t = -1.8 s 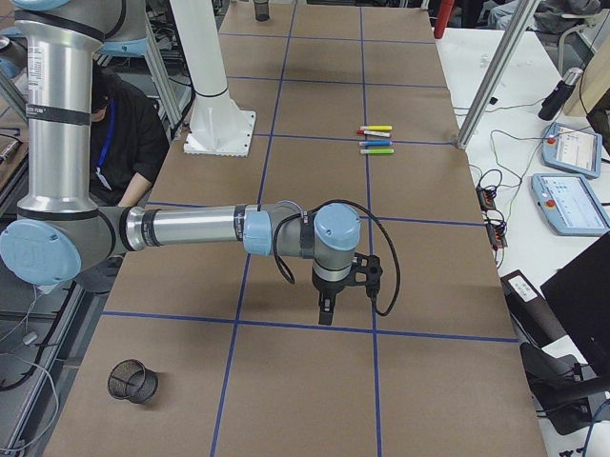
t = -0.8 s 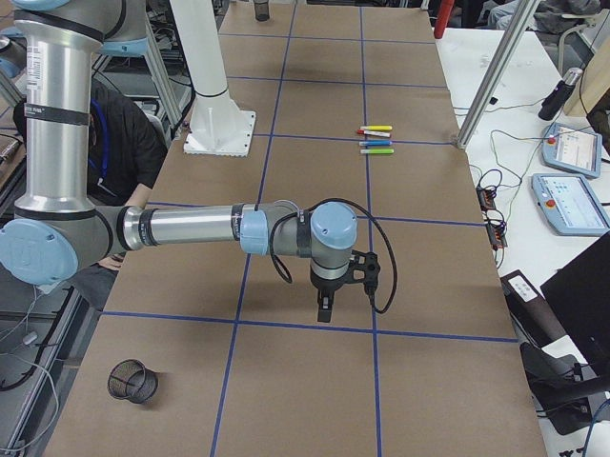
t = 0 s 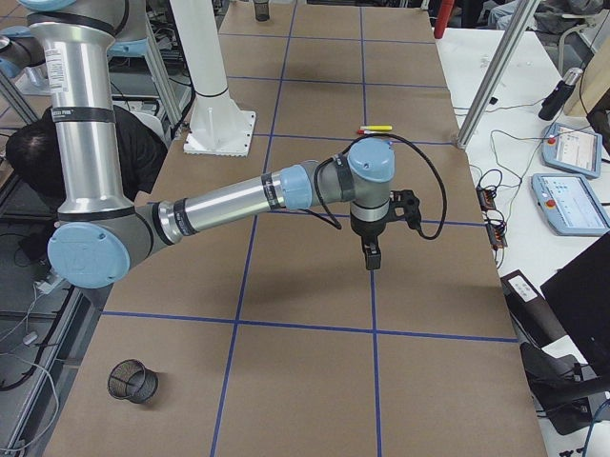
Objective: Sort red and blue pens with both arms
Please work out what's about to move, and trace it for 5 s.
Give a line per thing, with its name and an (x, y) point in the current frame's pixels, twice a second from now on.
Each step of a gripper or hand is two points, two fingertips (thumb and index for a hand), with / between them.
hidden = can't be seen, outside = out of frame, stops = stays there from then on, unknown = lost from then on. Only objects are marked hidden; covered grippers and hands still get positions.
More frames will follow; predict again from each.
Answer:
hand on the right: outside outside (76, 203)/(64, 209) (83, 204)/(73, 208) (86, 200)/(77, 203) (88, 197)/(80, 202) (91, 195)/(82, 203) (94, 194)/(86, 201) (98, 194)/(90, 200) (100, 204)/(95, 210) (102, 220)/(100, 227)
robot's right gripper: (364, 235)/(371, 266) (374, 204)/(382, 233) (377, 161)/(380, 184) (378, 132)/(382, 150) (379, 121)/(385, 137) (368, 119)/(376, 132) (365, 131)/(371, 142) (367, 138)/(370, 145) stops

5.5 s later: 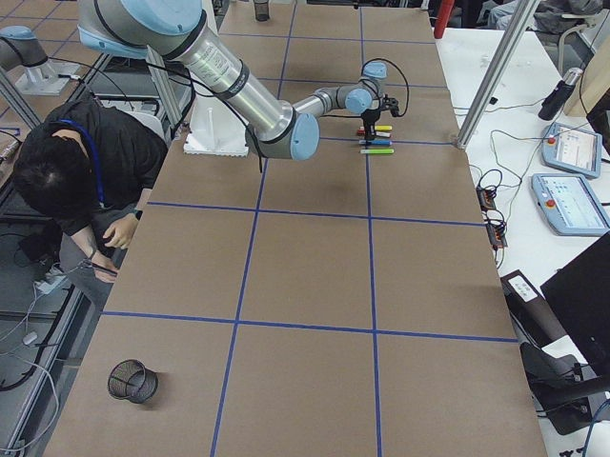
blue pen: (376, 143) (376, 142) (376, 135) (376, 129) (369, 138) (371, 167) (377, 206) (383, 244) (344, 280) (299, 296) (252, 301)
hand on the right: (104, 236)/(106, 246) (112, 251)/(115, 264) (112, 251)/(115, 264) (111, 249)/(114, 262) (111, 249)/(114, 262) (110, 250)/(113, 263) (110, 252)/(112, 264) (110, 253)/(111, 265) outside outside outside
robot's right gripper: (367, 140)/(368, 145) (367, 142)/(368, 145) (369, 135)/(369, 138) (368, 129)/(368, 132) (360, 140)/(360, 143) (363, 165)/(364, 169) (376, 205)/(378, 209) (370, 250)/(373, 254) (333, 286)/(336, 291) (291, 295)/(292, 301) (250, 292)/(251, 299)

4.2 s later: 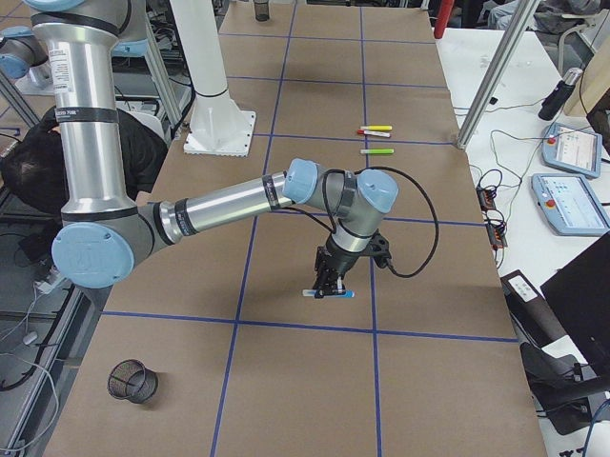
blue pen: (329, 293) (282, 298) (235, 303) (201, 311) (177, 321) (154, 331) (134, 338) (115, 345) (99, 362) (95, 365) (96, 370)
robot's left gripper: (353, 1)/(347, 9) (352, 1)/(346, 9) (352, 0)/(346, 9) outside/(346, 7) outside/(346, 6) outside/(344, 4) outside/(341, 2) outside/(341, 1) outside stops
robot's right gripper: (318, 291)/(320, 296) (274, 295)/(276, 301) (235, 294)/(236, 301) (192, 309)/(191, 316) (174, 319)/(171, 326) (154, 326)/(151, 332) (139, 331)/(134, 338) (118, 336)/(112, 343) (101, 353)/(96, 359) (97, 356)/(92, 362) (99, 358)/(93, 364)

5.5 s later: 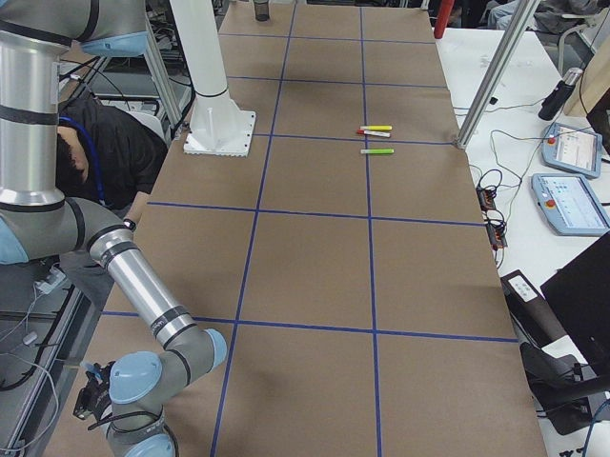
blue pen: (97, 376) (110, 376) (122, 377) (131, 377) stops
robot's left gripper: outside outside outside outside outside/(343, 6) (354, 18)/(348, 27) (355, 44)/(348, 53) (352, 76)/(347, 86) (353, 101)/(350, 113) (359, 116)/(356, 128) (367, 122)/(363, 134)
robot's right gripper: (97, 366)/(91, 372) (102, 367)/(96, 372) (122, 364)/(95, 390) (154, 378)/(123, 416) (191, 384)/(165, 426) (247, 375)/(227, 417) (302, 347)/(290, 386) (342, 314)/(336, 351) (358, 276)/(355, 309) (362, 252)/(363, 284) (366, 248)/(369, 280)

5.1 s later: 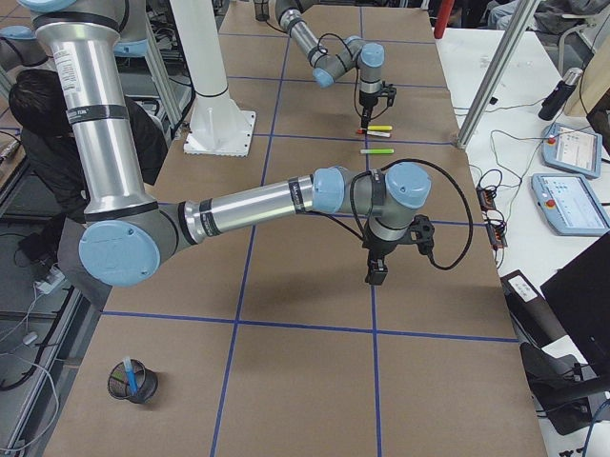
white pen with red cap: (374, 133) (374, 133) (374, 133) (374, 133) (374, 133) (374, 133) (374, 133) (374, 133) (374, 130) (373, 110) (372, 89)
robot's left gripper: (368, 123)/(364, 134) (370, 127)/(368, 136) (371, 129)/(369, 137) (370, 130)/(368, 138) (369, 131)/(367, 139) (369, 133)/(367, 138) (369, 133)/(367, 138) (368, 134)/(367, 138) (370, 132)/(369, 134) (367, 117)/(367, 119) (366, 87)/(366, 89)

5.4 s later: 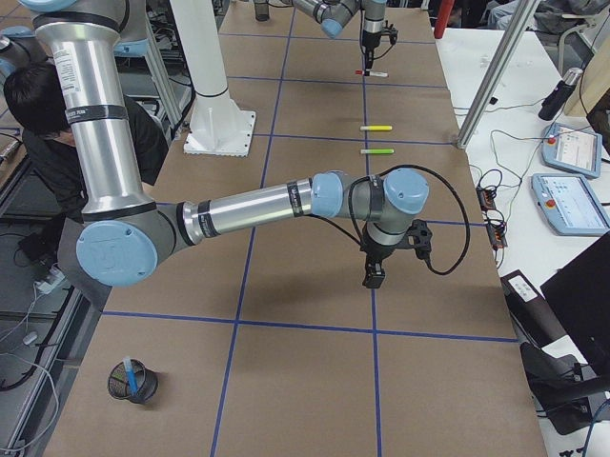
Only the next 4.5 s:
robot's left gripper: (364, 66)/(364, 67) (361, 28)/(361, 30) (345, 1)/(344, 3) outside outside outside outside outside outside outside
robot's right gripper: (364, 252)/(367, 283) (364, 251)/(367, 283) (363, 250)/(366, 282) (362, 248)/(365, 280) (363, 247)/(365, 279) (364, 246)/(365, 278) (365, 240)/(364, 271) (364, 245)/(363, 276) stops

